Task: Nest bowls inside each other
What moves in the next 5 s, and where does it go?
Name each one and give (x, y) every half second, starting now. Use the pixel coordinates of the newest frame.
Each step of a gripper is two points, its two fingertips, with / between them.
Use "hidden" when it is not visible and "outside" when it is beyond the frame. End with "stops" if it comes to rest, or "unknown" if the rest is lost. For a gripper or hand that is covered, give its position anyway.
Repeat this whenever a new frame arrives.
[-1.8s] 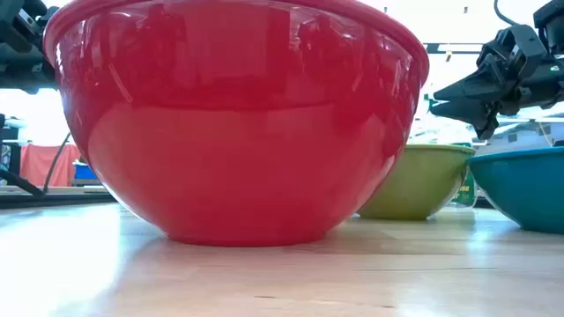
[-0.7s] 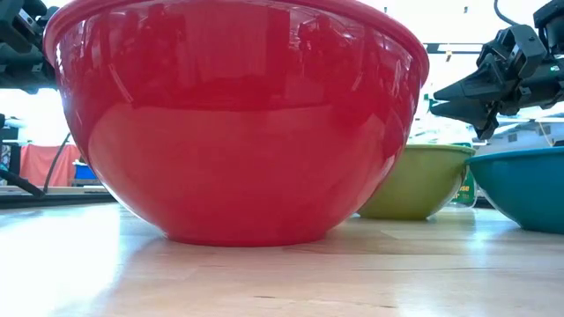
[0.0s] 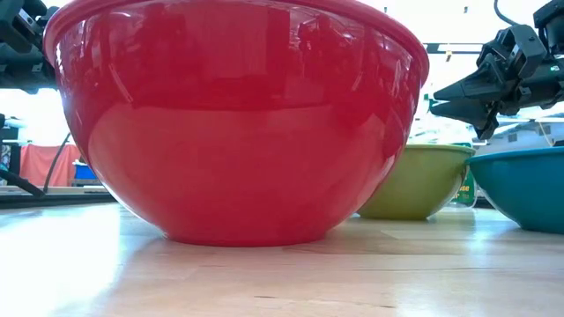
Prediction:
left gripper: (123, 77)/(123, 92) (123, 72)/(123, 88) (127, 37)/(129, 58) (135, 23)/(135, 46) (140, 15)/(140, 39) (141, 13)/(141, 37) (141, 13)/(141, 37) (141, 8)/(141, 32) outside outside outside
right gripper: (434, 95)/(430, 109) (434, 95)/(430, 109) (431, 69)/(428, 87) (429, 36)/(425, 54) (357, 66)/(360, 83) (307, 78)/(317, 92) (278, 76)/(294, 89) (273, 75)/(291, 88) (266, 57)/(284, 67) outside outside

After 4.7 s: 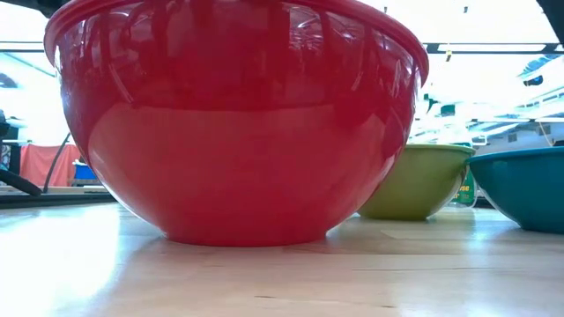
olive green bowl: (401, 180) (401, 180) (401, 180) (401, 180) (401, 180) (401, 180) (401, 180) (397, 180) (406, 174) (405, 173) (391, 167)
teal bowl: (543, 188) (543, 188) (543, 188) (543, 188) (543, 188) (543, 188) (543, 188) (543, 188) (544, 188) (549, 188) (559, 188)
right gripper: outside outside outside outside outside (375, 101)/(392, 101) (461, 151)/(472, 150) (447, 153)/(464, 157) (434, 175)/(445, 177) (424, 181)/(430, 182) (417, 157)/(423, 158)

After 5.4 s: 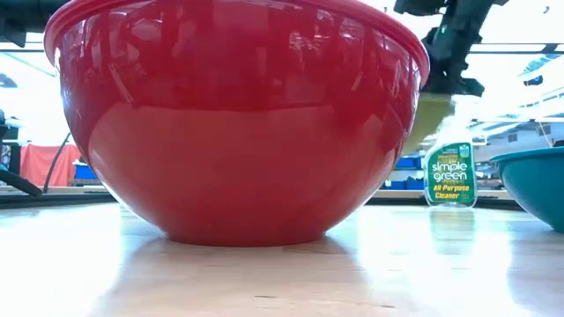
olive green bowl: (384, 126) (339, 22) hidden hidden hidden hidden hidden hidden hidden hidden hidden
teal bowl: (559, 188) (559, 188) (559, 188) (559, 188) (559, 188) (559, 188) (559, 188) (560, 188) (561, 187) (546, 160) (464, 31)
right gripper: (416, 122)/(421, 123) (375, 42)/(380, 44) outside outside outside outside (526, 166)/(539, 164) (533, 169)/(545, 167) (546, 174)/(554, 172) (544, 150)/(550, 149) (489, 13)/(495, 13)

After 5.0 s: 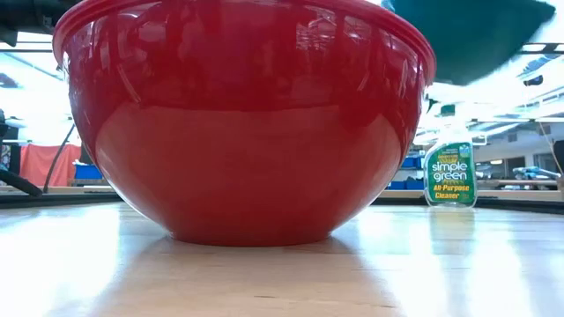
teal bowl: (464, 31) (304, 4) hidden hidden hidden hidden hidden hidden hidden hidden hidden

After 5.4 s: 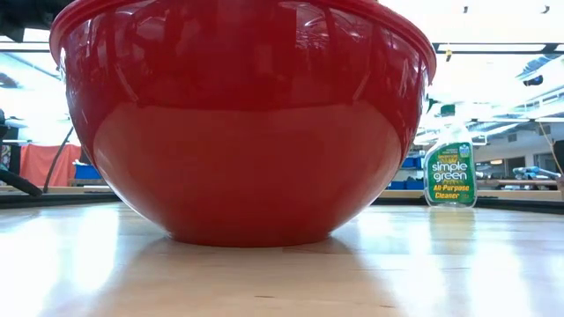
large red bowl: (243, 119) (254, 119) stops
left gripper: (144, 11)/(144, 30) (144, 12)/(144, 31) (144, 12)/(144, 32) (144, 12)/(144, 32) (143, 22)/(143, 38) (142, 31)/(142, 45) (138, 57)/(138, 67) (134, 77)/(134, 86) (133, 94)/(133, 102) (134, 86)/(134, 94) (134, 84)/(134, 93)
right gripper: outside outside outside (361, 48)/(363, 62) (390, 52)/(391, 65) (420, 56)/(419, 68) (445, 67)/(444, 79) (449, 87)/(448, 97) (446, 98)/(447, 107) stops

